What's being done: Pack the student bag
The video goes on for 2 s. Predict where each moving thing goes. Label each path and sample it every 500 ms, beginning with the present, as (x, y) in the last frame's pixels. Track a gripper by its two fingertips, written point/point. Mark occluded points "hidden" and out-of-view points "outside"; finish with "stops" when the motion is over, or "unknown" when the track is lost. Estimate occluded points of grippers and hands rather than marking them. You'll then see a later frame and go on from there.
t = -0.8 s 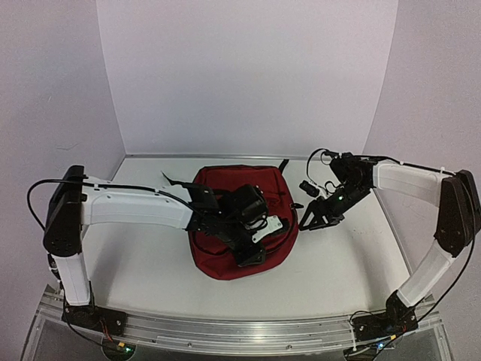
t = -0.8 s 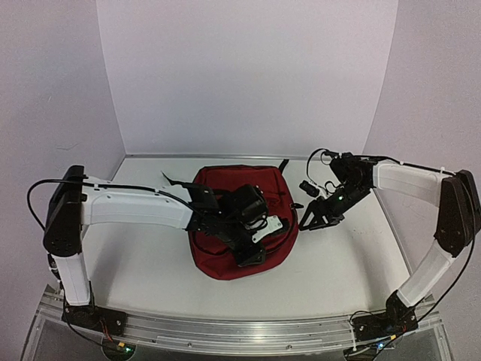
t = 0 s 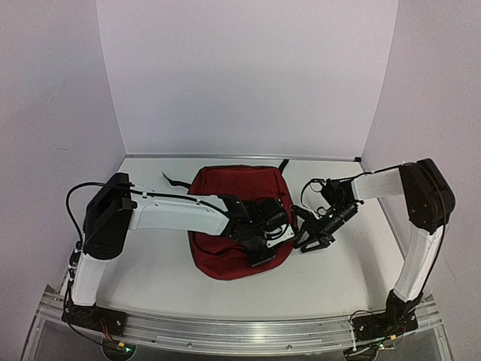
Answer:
left gripper: (275, 253)/(271, 259) (273, 237)/(270, 242) (272, 227)/(269, 232) (230, 200)/(228, 208) (193, 178)/(191, 187)
right gripper: (294, 246)/(301, 251) (288, 244)/(294, 248) (290, 237)/(299, 240) (292, 211)/(298, 214) (293, 190)/(295, 193)

